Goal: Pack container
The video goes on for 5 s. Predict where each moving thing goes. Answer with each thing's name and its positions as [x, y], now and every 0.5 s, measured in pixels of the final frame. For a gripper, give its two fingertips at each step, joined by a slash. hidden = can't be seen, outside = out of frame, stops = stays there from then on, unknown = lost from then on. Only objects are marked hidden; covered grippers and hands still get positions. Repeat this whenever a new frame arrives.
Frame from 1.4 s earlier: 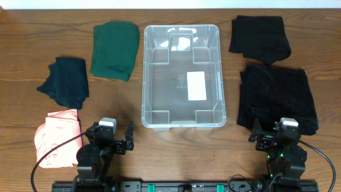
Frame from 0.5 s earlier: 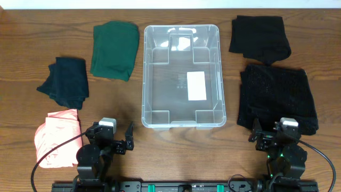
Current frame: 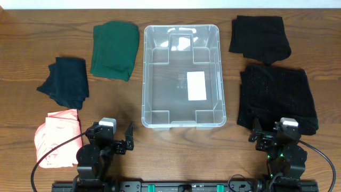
large black sparkly garment: [277, 100] [277, 100] [277, 100] [277, 100] [277, 100] [277, 100] [277, 100] [277, 100] [276, 101] [273, 101] [267, 101]
robot's right gripper: [256, 119]/[284, 123] [263, 102]/[292, 106] [278, 72]/[313, 77] [285, 53]/[317, 62] [326, 83]/outside [313, 95]/[333, 105] [305, 96]/[323, 102] [295, 89]/[309, 97] [294, 96]/[305, 106] [292, 97]/[300, 108] [286, 97]/[292, 109]

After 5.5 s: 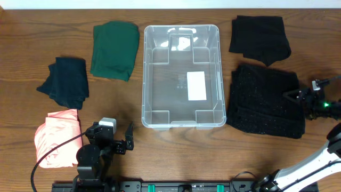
large black sparkly garment: [265, 101] [262, 101] [259, 100] [259, 100] [259, 100] [258, 101] [266, 101] [273, 100] [257, 60] [240, 19] [175, 39]
robot's right gripper: [281, 96]/[289, 107] [276, 96]/[283, 105] [277, 99]/[282, 105] [275, 97]/[281, 106] [274, 94]/[280, 104] [274, 100]/[277, 104] [278, 105]/[278, 106] [300, 94]/[300, 95] [315, 42]/[316, 43] [258, 3]/[259, 3] [191, 25]/[191, 25]

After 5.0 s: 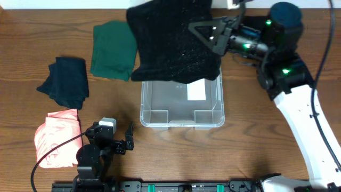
large black sparkly garment: [175, 39] [178, 47] [168, 68] [173, 75] [176, 51] [174, 49] [176, 58] [178, 67] [177, 65] [178, 65] [182, 71]
robot's right gripper: [191, 25]/[191, 25] [179, 37]/[180, 37] [177, 60]/[177, 59] [181, 65]/[182, 65] [184, 33]/[185, 32] [183, 35]/[184, 35] [179, 42]/[180, 42] [188, 59]/[189, 60] [188, 53]/[189, 53] [184, 58]/[185, 58] [195, 62]/[195, 62]

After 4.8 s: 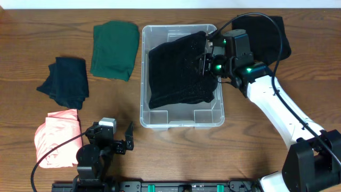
large black sparkly garment: [181, 71] [182, 70] [184, 69] [179, 64] [177, 70] [176, 70] [176, 65] [165, 52] [162, 48] [183, 59] [176, 70]
robot's right gripper: [192, 62]/[193, 62] [202, 59]/[203, 59] [196, 59]/[197, 59] [183, 53]/[184, 53] [180, 61]/[181, 61] [183, 60]/[183, 60] [180, 61]/[181, 60] [170, 34]/[170, 33] [173, 40]/[173, 40] [191, 55]/[191, 55] [176, 58]/[176, 58]

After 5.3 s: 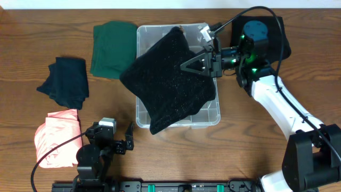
large black sparkly garment: [168, 80] [172, 44] [184, 19] [175, 45] [187, 88] [184, 87] [177, 80] [173, 74] stops
robot's right gripper: [181, 64]/[181, 64] [186, 31]/[186, 30] [194, 6]/[195, 6] [179, 43]/[180, 42] [190, 78]/[190, 77] [182, 79]/[182, 78] [174, 61]/[174, 60] [170, 60]/[173, 39] [169, 40]/[184, 16] [177, 43]/[177, 43] [173, 58]/[173, 58]

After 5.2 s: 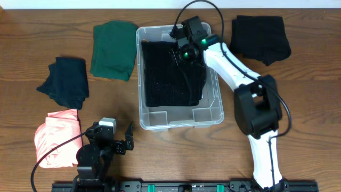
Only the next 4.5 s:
small black folded garment: [260, 38] [260, 38] [260, 38] [260, 38] [260, 38] [260, 38] [260, 38] [260, 38] [256, 38] [253, 38]
robot's right gripper: [173, 57]/[173, 57] [187, 65]/[187, 65] [196, 88]/[196, 88] [193, 63]/[193, 63] [254, 23]/[283, 26] [299, 28]/[320, 37] [297, 47]/[304, 62] [280, 39]/[286, 51] [271, 32]/[277, 45] [269, 40]/[271, 55]

